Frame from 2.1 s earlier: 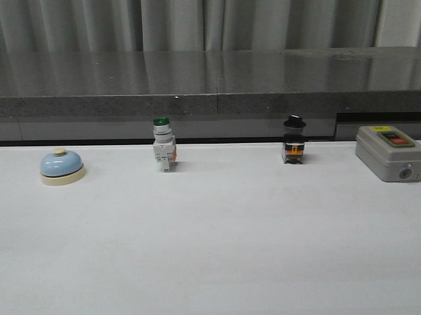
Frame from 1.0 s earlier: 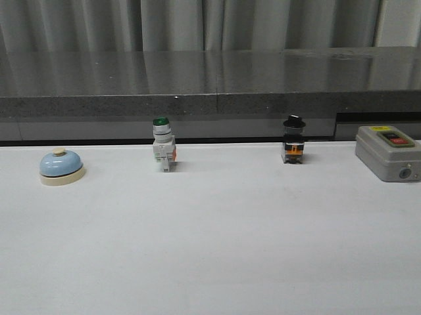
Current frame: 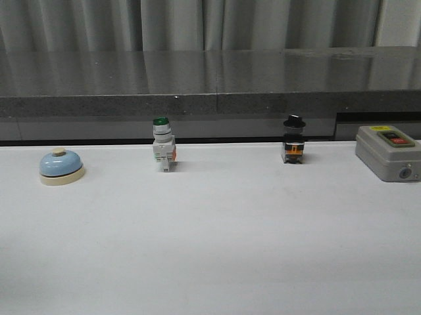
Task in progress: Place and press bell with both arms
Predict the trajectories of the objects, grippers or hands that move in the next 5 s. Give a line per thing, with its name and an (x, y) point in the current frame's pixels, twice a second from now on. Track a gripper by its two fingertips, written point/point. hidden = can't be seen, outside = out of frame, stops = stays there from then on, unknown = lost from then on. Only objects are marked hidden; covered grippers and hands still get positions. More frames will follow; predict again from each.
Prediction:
blue bell with cream base: (62, 167) (62, 167) (62, 167) (62, 167) (62, 167) (66, 143) (92, 109) (141, 105) (196, 116) (207, 151) (207, 192)
robot's left gripper: outside outside (22, 127)/(65, 125) (41, 159)/(80, 159) (45, 172)/(79, 173) (52, 158)/(79, 158) (71, 102)/(99, 103) (147, 106)/(176, 108) (190, 110)/(221, 115) (194, 186)/(223, 194) (190, 195)/(224, 204)

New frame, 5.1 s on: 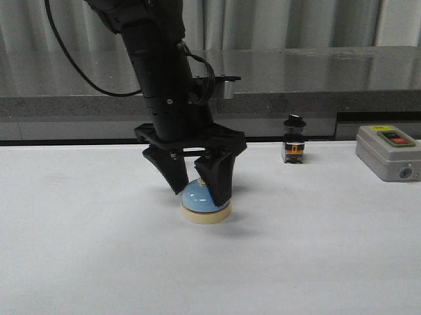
robot's left gripper: (190, 195)/(224, 205) (203, 155)/(225, 159) (200, 108)/(200, 108) (100, 75)/(100, 75) outside outside outside outside outside outside outside

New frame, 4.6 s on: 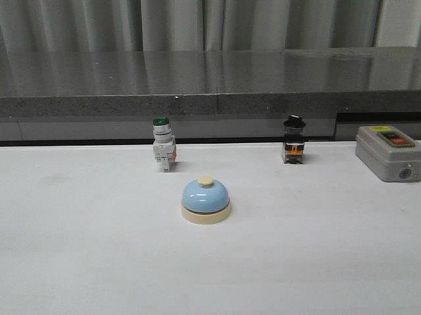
robot's right gripper: outside outside outside outside outside outside (400, 51)/(400, 51) (291, 81)/(291, 81) (235, 121)/(235, 121) (224, 162)/(224, 162) (232, 142)/(232, 142)

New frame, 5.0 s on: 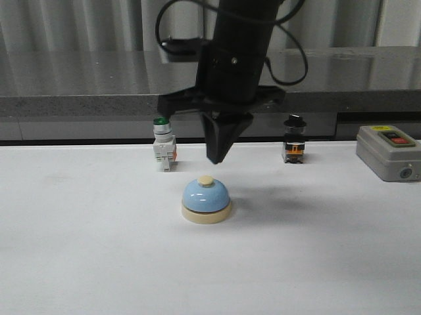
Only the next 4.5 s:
robot's right gripper: (232, 142)/(232, 142) (332, 111)/(332, 111) outside outside outside outside outside stops

